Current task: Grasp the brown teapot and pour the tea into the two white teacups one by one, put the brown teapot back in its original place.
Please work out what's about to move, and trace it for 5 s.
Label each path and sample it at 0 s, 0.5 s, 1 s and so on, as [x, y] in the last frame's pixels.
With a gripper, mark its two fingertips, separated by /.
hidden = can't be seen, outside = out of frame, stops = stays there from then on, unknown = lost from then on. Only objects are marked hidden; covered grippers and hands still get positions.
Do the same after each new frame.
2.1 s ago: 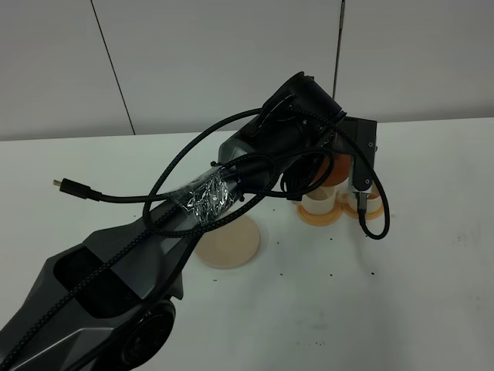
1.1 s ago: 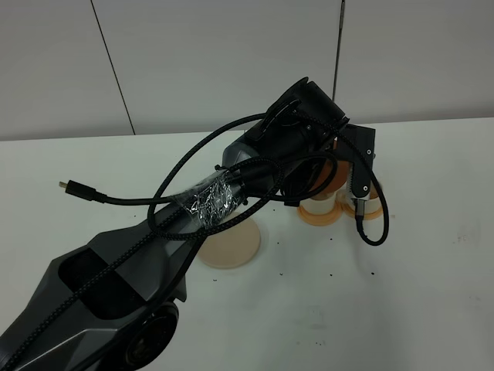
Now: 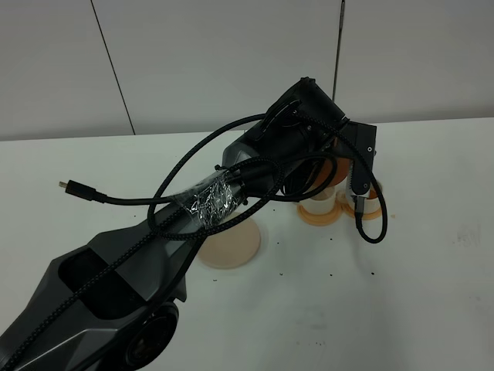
black robot gripper: [303, 161]/[299, 153] [304, 160]/[299, 152] [304, 158]/[300, 150] [305, 156]/[301, 148] [305, 153]/[301, 146] [307, 152]/[304, 144] stops

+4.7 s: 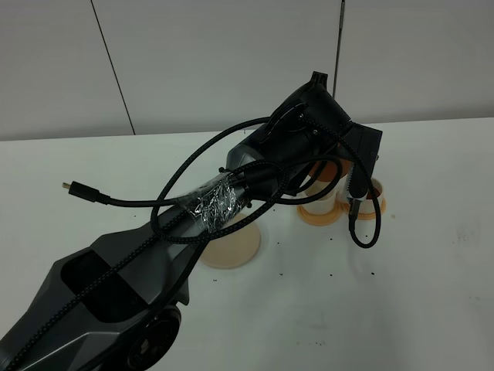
brown teapot: [328, 156] [330, 157] [331, 157] [331, 160] [328, 165] [322, 167] [318, 165] [320, 152] [320, 144] [301, 158] [275, 156]
black robot gripper: [307, 151]/[304, 143] [310, 151]/[306, 144] [310, 153]/[306, 145] [309, 158]/[305, 150] [305, 166]/[300, 158] [297, 171]/[292, 163] [292, 171]/[287, 164] [290, 161]/[285, 154] [289, 155]/[283, 147] [270, 167]/[263, 159] [245, 160]/[240, 152]

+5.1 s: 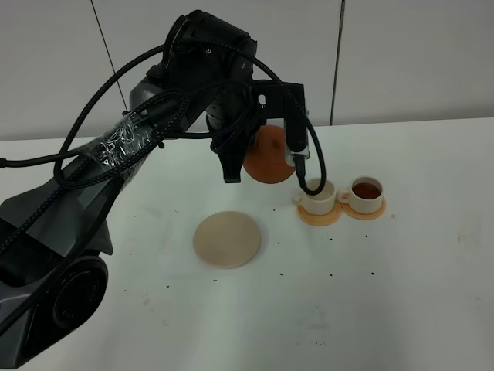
brown teapot: [269, 155] [268, 167] [267, 175] [268, 179] [269, 178] [270, 170] [277, 160] [276, 159] stops
black robot gripper: [239, 158]/[234, 150] [238, 167]/[233, 159] [238, 174]/[233, 166] [239, 178]/[234, 171] [240, 177]/[235, 170] [243, 170]/[237, 163] [250, 159]/[246, 152] [249, 157]/[245, 149] stops

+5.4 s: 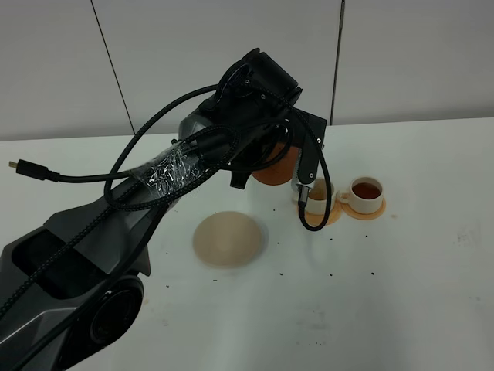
brown teapot: [274, 159] [274, 160] [273, 162] [273, 162] [272, 163] [274, 164] [275, 164] [279, 165] stops

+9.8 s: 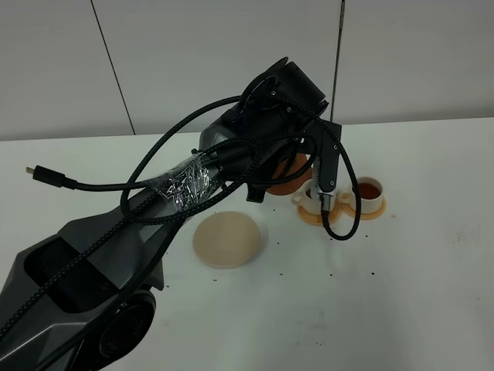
brown teapot: [286, 169] [281, 167] [287, 164] [297, 163] [300, 163] [280, 182] [252, 208] [225, 233] [213, 239] [214, 224] [222, 218]
black robot gripper: [262, 168]/[257, 160] [254, 170]/[249, 162] [258, 171]/[252, 164] [266, 173]/[259, 165] [268, 175]/[262, 167] [250, 195]/[244, 188] [226, 222]/[219, 214] [202, 248]/[194, 241] [196, 263]/[186, 258] [198, 252]/[188, 247] [211, 245]/[200, 240]

